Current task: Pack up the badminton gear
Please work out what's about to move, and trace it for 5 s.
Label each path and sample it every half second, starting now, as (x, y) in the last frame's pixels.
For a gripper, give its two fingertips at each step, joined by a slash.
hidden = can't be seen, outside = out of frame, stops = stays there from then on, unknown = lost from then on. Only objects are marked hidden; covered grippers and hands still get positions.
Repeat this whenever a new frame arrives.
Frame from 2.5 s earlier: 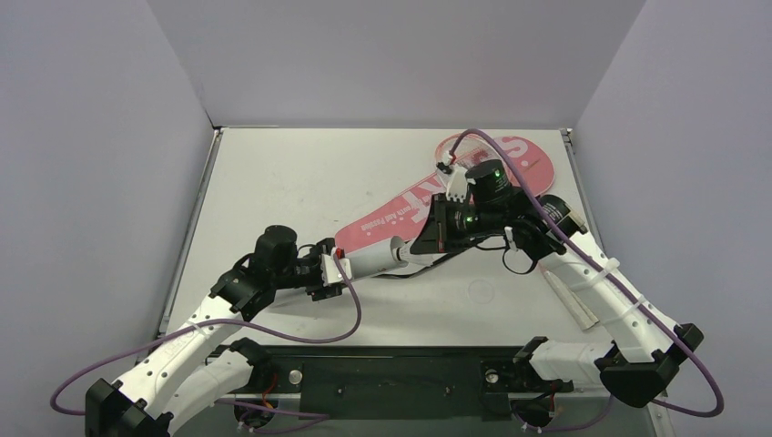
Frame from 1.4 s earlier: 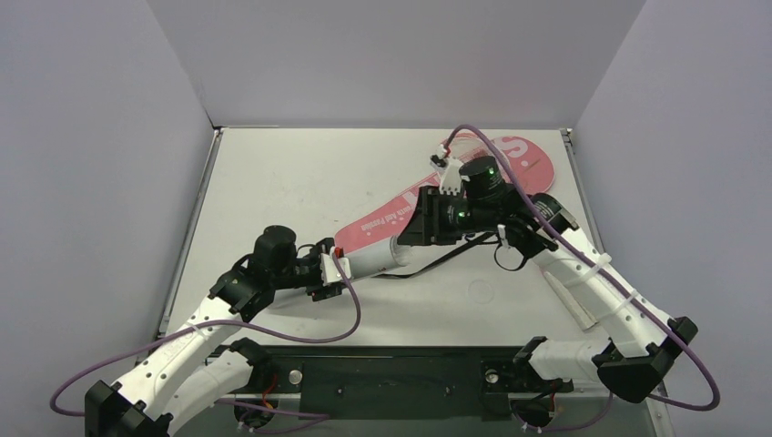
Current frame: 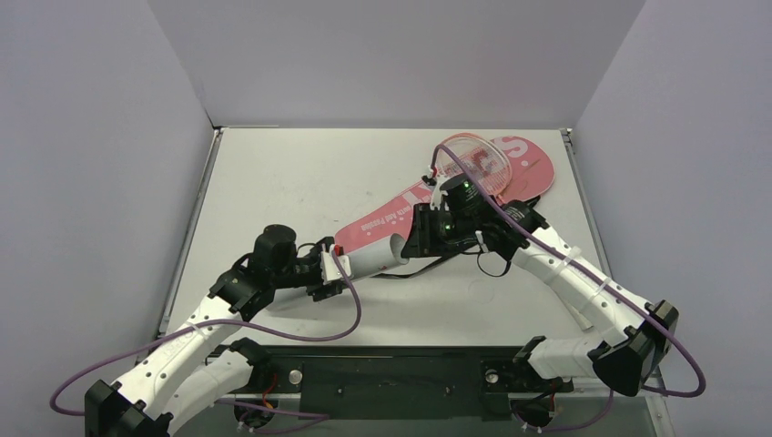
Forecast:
clear round tube lid: (480, 290) (480, 290) (480, 290) (480, 290) (480, 290) (478, 289) (472, 287) (466, 269) (445, 245) (410, 241) (402, 243)
robot's right gripper: (402, 252)/(408, 251) (392, 256)/(398, 254) (409, 228)/(428, 225) (455, 252)/(474, 254) (464, 283)/(478, 283) (458, 283)/(469, 283) (461, 283)/(464, 283) (466, 279)/(466, 279) (436, 223)/(436, 223) (404, 227)/(404, 227) (399, 228)/(399, 228)

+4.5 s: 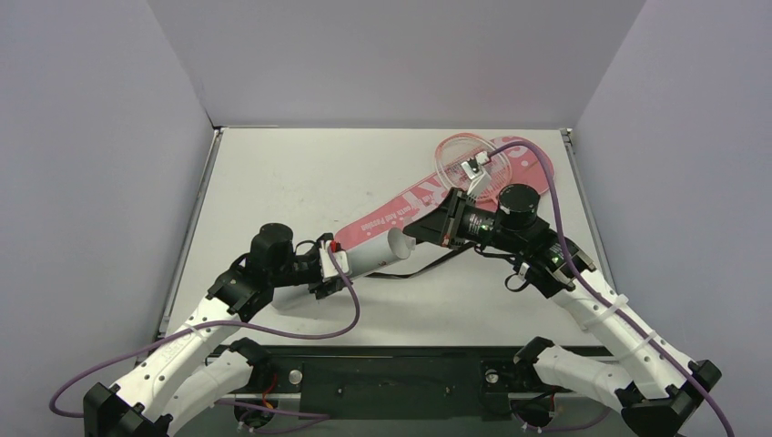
robot's right gripper: (404, 227)/(404, 227) (399, 228)/(399, 228) (397, 232)/(397, 232) (395, 236)/(395, 236) (393, 240)/(393, 240) (392, 241)/(392, 241) (390, 244)/(394, 243) (396, 236)/(400, 237) stops

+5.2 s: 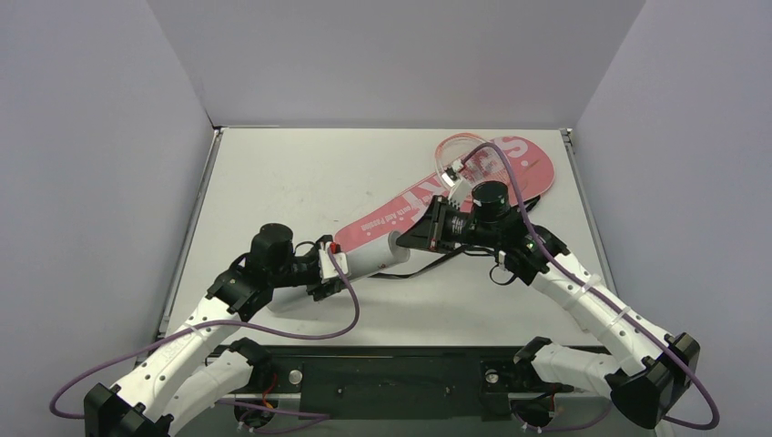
white shuttlecock tube: (339, 270) (337, 272) (337, 272) (337, 271) (322, 252) (280, 205) (272, 201) (265, 200) stops
clear round tube lid: (398, 246) (398, 247) (397, 247) (398, 246) (380, 221) (331, 159) (317, 157) (305, 155) stops
robot's left gripper: (347, 257)/(352, 285) (346, 258)/(351, 286) (346, 259)/(351, 287) (345, 259)/(350, 287) (340, 243)/(348, 270) (286, 190)/(301, 207) (272, 185)/(289, 198) (266, 183)/(286, 197) (305, 153)/(327, 175) (377, 221)/(388, 245) (387, 229)/(393, 240)
robot's right gripper: (397, 241)/(397, 241) (393, 244)/(393, 244) (396, 241)/(396, 241) (397, 250)/(397, 250) (433, 212)/(442, 214) (455, 198)/(468, 204) (461, 204)/(475, 211) (456, 209)/(476, 220) (468, 206)/(494, 219) (491, 207)/(519, 220) (495, 207)/(527, 212)

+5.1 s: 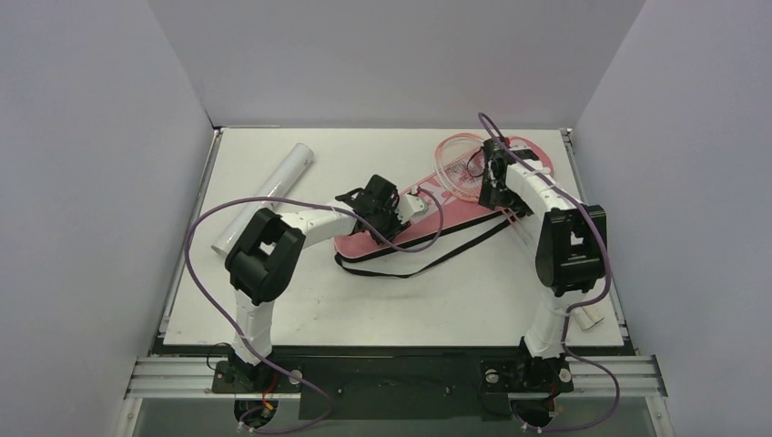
pink racket bag: (450, 200) (450, 200) (449, 200) (449, 200) (449, 201) (450, 201) (450, 199) (445, 196) (418, 204) (403, 207) (401, 208)
pink badminton racket: (517, 232) (517, 232) (510, 229) (498, 230) (507, 239) (516, 246) (520, 251) (521, 254) (502, 248) (495, 245) (493, 246)
pink badminton racket: (522, 231) (522, 231) (515, 229) (504, 231) (512, 240) (520, 247) (523, 253) (525, 256) (510, 251) stops
robot's left gripper: (387, 230)/(392, 241) (384, 232)/(389, 241) (381, 234)/(386, 242) (385, 234)/(390, 244) (402, 226)/(409, 242) (404, 230)/(411, 250) (405, 237)/(406, 239) (396, 229)/(396, 229) (360, 220)/(360, 220) (353, 233)/(354, 233) (357, 228)/(357, 228)
robot's right gripper: (495, 208)/(527, 211) (503, 216)/(530, 217) (510, 221)/(515, 222) (504, 221)/(504, 221) (515, 237)/(516, 237) (522, 243)/(522, 243) (524, 246)/(524, 246) (529, 252)/(529, 252) (504, 239)/(508, 241) (465, 211)/(479, 218) (418, 218)/(429, 227)

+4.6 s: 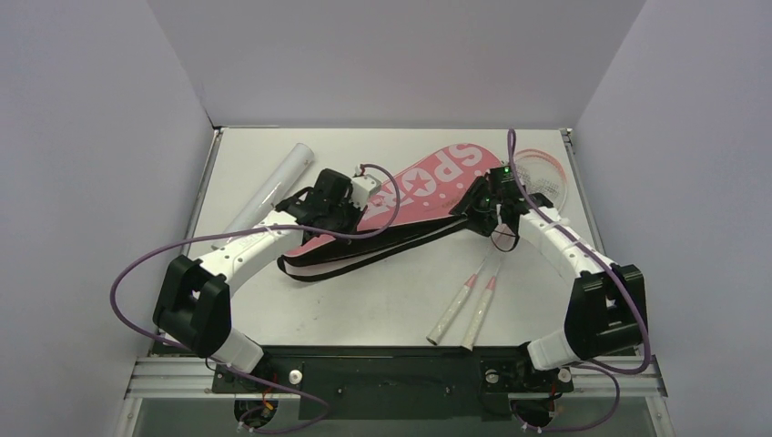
pink racket bag: (401, 208) (401, 208) (399, 207) (399, 218) (396, 227) (395, 229) (392, 230) (391, 231) (385, 228) (369, 222) (367, 224)
robot's left gripper: (354, 233)/(355, 233) (357, 229)/(357, 229) (357, 227)/(357, 227) (351, 225)/(363, 236) (385, 210)/(402, 231) (379, 216)/(396, 233) (379, 216)/(396, 230) (377, 215)/(390, 228) (376, 216)/(376, 216) (358, 210)/(358, 210) (363, 220)/(364, 220)
robot's right gripper: (451, 214)/(464, 223) (415, 217)/(425, 227) (423, 215)/(426, 219) (420, 208)/(420, 208) (411, 201)/(411, 201) (409, 200)/(409, 200) (404, 200)/(404, 200) (403, 199)/(403, 199) (400, 195)/(404, 199) (429, 190)/(442, 202) (491, 224)/(499, 230)

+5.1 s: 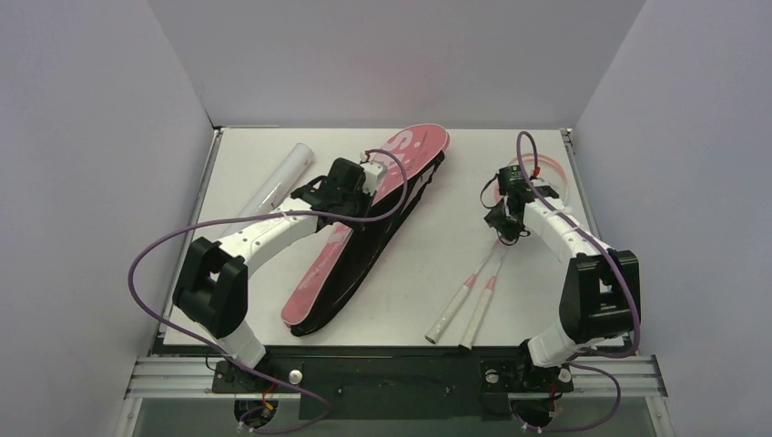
pink racket bag: (368, 225) (371, 223) (372, 223) (372, 223) (373, 212) (374, 211) (381, 215) (387, 216) (381, 225) (382, 229) (382, 231)
pink badminton racket: (492, 246) (492, 246) (489, 246) (477, 247) (462, 293) (454, 317) (440, 312) (430, 295) (422, 277) (415, 255) (411, 237)
robot's left gripper: (365, 221)/(365, 221) (369, 222)/(369, 222) (370, 221)/(370, 221) (372, 222)/(372, 222) (374, 208)/(374, 208) (376, 210)/(376, 210) (385, 214)/(385, 214) (388, 211)/(388, 211) (384, 223)/(384, 223) (387, 226)/(387, 226) (388, 230)/(388, 230)
robot's right gripper: (492, 227)/(499, 232) (494, 241)/(500, 245) (492, 245)/(495, 247) (480, 245)/(480, 245) (457, 274)/(457, 274) (443, 307)/(443, 307) (427, 296)/(427, 296) (419, 273)/(419, 273) (412, 256)/(413, 256) (410, 239)/(410, 239) (410, 221)/(410, 221)

